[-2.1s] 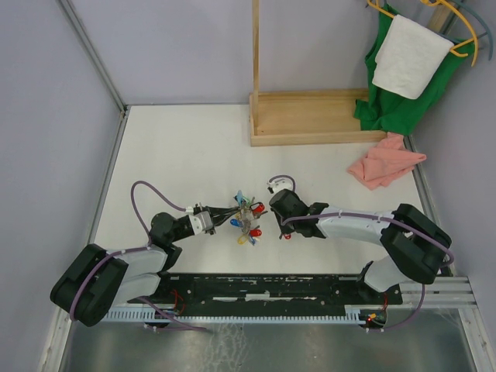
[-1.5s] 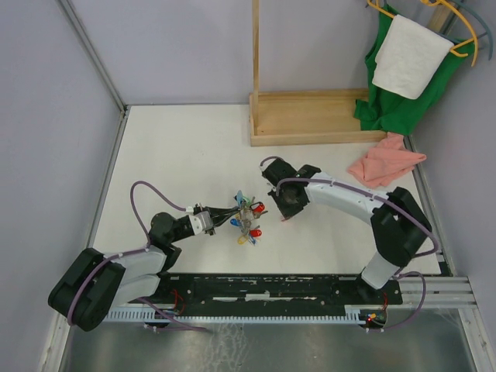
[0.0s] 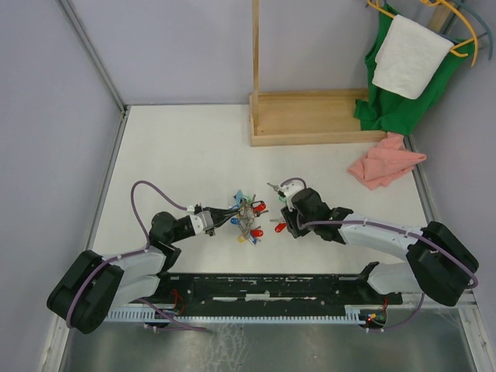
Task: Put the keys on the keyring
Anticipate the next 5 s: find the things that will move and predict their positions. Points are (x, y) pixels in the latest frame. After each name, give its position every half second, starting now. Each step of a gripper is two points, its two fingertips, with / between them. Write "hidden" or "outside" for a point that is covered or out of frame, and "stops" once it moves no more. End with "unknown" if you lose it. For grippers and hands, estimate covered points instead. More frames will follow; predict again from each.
key with red tag: (279, 226) (278, 224) (277, 223) (277, 219) (277, 209) (261, 215) (257, 217) stops
robot's right gripper: (288, 228)/(294, 224) (284, 221)/(288, 218) (285, 223)/(287, 222) (286, 221)/(286, 221) (277, 206)/(277, 206) (262, 211)/(262, 211) (257, 211)/(257, 211) stops

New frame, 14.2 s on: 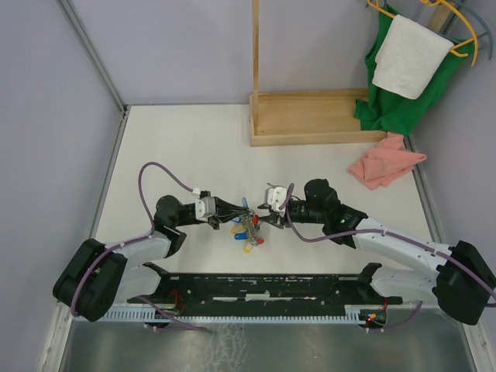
robot's left gripper: (249, 210)/(249, 210) (249, 210)/(249, 210) (249, 212)/(249, 212) (249, 209)/(249, 209) (250, 204)/(250, 204) (250, 202)/(250, 202) (244, 195)/(245, 198) (245, 194)/(248, 200) (248, 199)/(252, 204) (252, 208)/(254, 212) (255, 212)/(255, 212)
robot's right gripper: (256, 218)/(257, 208) (253, 212)/(253, 210) (255, 212)/(255, 212) (256, 212)/(256, 212) (253, 211)/(253, 211) (253, 208)/(253, 208) (258, 210)/(258, 210) stops

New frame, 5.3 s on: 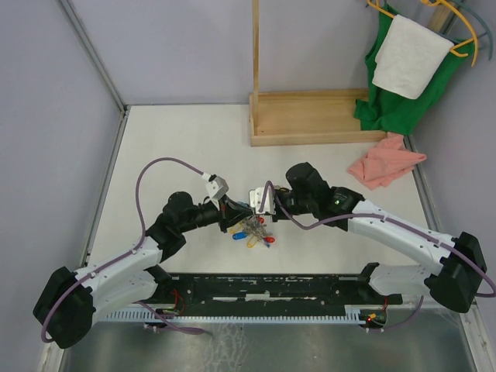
robot's left gripper: (252, 211)/(252, 211) (253, 208)/(253, 208) (253, 209)/(253, 209) (253, 206)/(255, 211) (253, 206)/(256, 213) (258, 215)/(258, 218) (258, 212)/(258, 212) (255, 207)/(255, 207) (253, 204)/(253, 204) stops

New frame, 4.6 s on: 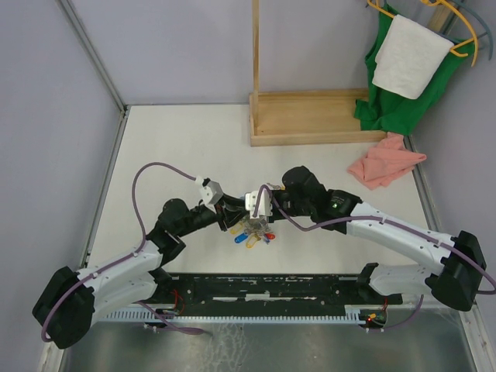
keyring with coloured tagged keys: (253, 225) (253, 226) (253, 226) (253, 226) (253, 226) (250, 225) (248, 222) (247, 220) (246, 218) stops
key with red tag: (263, 222) (263, 222) (263, 222) (263, 222) (263, 222) (261, 222) (259, 220) (258, 217) (256, 213) (246, 210) (244, 209)
robot's left gripper: (250, 203)/(252, 208) (253, 205)/(255, 213) (258, 210)/(258, 212) (258, 208)/(258, 208) (258, 207)/(258, 207) (256, 204)/(256, 204) (250, 201)/(250, 201) (248, 196)/(248, 196) (249, 196)/(249, 196) (245, 189)/(247, 191) (239, 188)/(244, 193)
robot's right gripper: (260, 205)/(260, 205) (262, 208)/(262, 208) (262, 208)/(262, 208) (265, 206)/(265, 206) (262, 210)/(262, 210) (258, 212)/(258, 206) (267, 221)/(274, 200) (254, 218)/(265, 204) (247, 224)/(255, 214) (251, 218)/(252, 217) (256, 218)/(257, 216)

